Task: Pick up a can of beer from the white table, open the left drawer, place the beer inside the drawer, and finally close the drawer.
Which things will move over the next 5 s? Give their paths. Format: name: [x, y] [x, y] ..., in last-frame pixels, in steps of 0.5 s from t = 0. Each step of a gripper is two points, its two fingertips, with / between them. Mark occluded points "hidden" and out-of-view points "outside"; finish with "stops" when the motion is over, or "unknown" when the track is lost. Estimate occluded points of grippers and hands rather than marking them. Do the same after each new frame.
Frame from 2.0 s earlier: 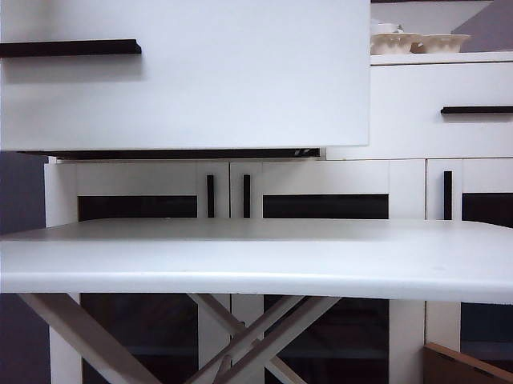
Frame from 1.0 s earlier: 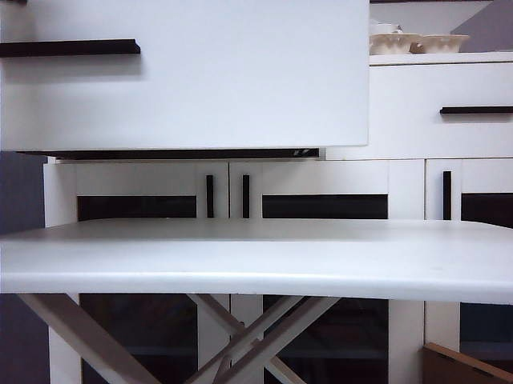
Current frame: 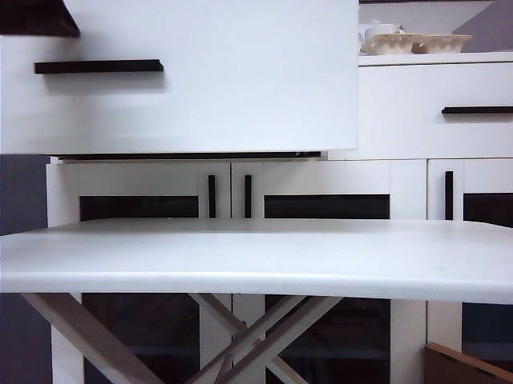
white drawer with black handle: [151, 77] [153, 80] [157, 85] [160, 92] [163, 98] [167, 104] [172, 109] [177, 113] [181, 115] stops
black robot gripper: [70, 36]/[79, 35] [86, 57]/[96, 57] [104, 72]/[115, 71] [127, 77]/[138, 77] [131, 85]/[141, 83] [135, 92]/[145, 90] [150, 96]/[160, 95] [161, 102]/[172, 100] [165, 102]/[175, 101] [162, 102]/[172, 101] outside

